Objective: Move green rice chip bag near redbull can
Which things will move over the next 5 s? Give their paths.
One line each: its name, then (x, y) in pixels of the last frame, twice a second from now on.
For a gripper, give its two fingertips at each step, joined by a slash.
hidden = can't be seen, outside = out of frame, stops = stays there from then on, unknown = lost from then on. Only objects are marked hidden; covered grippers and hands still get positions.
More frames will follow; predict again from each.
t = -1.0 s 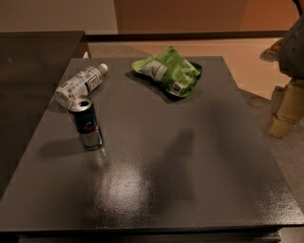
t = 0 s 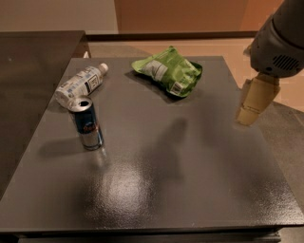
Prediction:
green rice chip bag: (169, 72) (169, 72) (169, 72) (169, 72) (169, 72) (169, 72) (169, 72) (169, 72) (170, 71) (167, 73) (158, 73)
robot gripper: (241, 127)/(237, 115) (214, 115)/(213, 105) (197, 103)/(196, 94) (185, 93)/(185, 84) (177, 86)/(178, 78) (171, 84)/(174, 75) (169, 84)/(172, 75) (171, 86)/(173, 78) (174, 85)/(174, 81) (174, 84)/(174, 80) (168, 84)/(168, 80)

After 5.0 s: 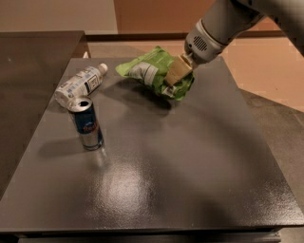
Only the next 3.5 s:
green rice chip bag: (158, 73) (141, 78) (129, 84) (124, 92) (121, 101) (117, 105) (116, 108) (118, 114)
robot gripper: (168, 84)/(168, 80) (152, 88)/(152, 84) (139, 94)/(140, 90) (134, 103)/(135, 98) (131, 112)/(132, 108) (127, 117)/(128, 112) (126, 120)/(127, 115) (118, 125)/(124, 111)

